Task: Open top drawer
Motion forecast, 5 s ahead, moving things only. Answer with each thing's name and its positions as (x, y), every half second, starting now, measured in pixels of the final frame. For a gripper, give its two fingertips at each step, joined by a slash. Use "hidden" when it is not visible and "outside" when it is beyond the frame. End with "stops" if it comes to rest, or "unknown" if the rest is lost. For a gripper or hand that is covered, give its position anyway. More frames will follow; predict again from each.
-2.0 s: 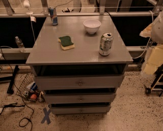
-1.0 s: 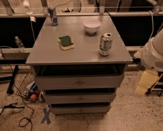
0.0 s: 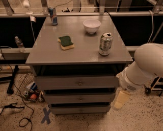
gray top drawer: (80, 78) (80, 78) (80, 78) (80, 78) (80, 78) (80, 78) (80, 78) (80, 78) (80, 78) (80, 80) (80, 81)
robot gripper: (117, 76)/(115, 109) (112, 75)/(112, 109) (103, 73)/(106, 106) (98, 71)/(101, 102) (94, 68)/(97, 97) (93, 68)/(96, 95) (92, 69)/(95, 95) (94, 71)/(95, 89) (95, 74)/(95, 84) (96, 78)/(96, 89) (97, 79)/(97, 90)

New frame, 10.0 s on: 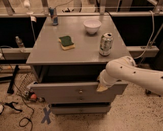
gray top drawer: (80, 81) (80, 81) (80, 81) (80, 81) (80, 81) (80, 82) (79, 84) (79, 86) (80, 87) (80, 88) (80, 90)
robot gripper: (97, 80)/(97, 91) (98, 75)/(99, 95) (98, 71)/(101, 100) (98, 76)/(99, 95) (98, 79)/(98, 92) (98, 81)/(98, 93) (98, 86)/(99, 97) (99, 89)/(99, 101) (100, 91)/(100, 103) (100, 92)/(100, 105) (102, 96)/(100, 110)

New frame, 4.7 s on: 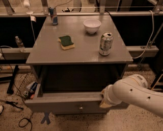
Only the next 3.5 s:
robot gripper: (101, 93)/(100, 107) (102, 98)/(101, 111) (102, 99)/(101, 112) (102, 99)/(101, 112) (103, 95)/(102, 114) (105, 89)/(104, 116) (107, 84)/(106, 118) (114, 78)/(112, 114)

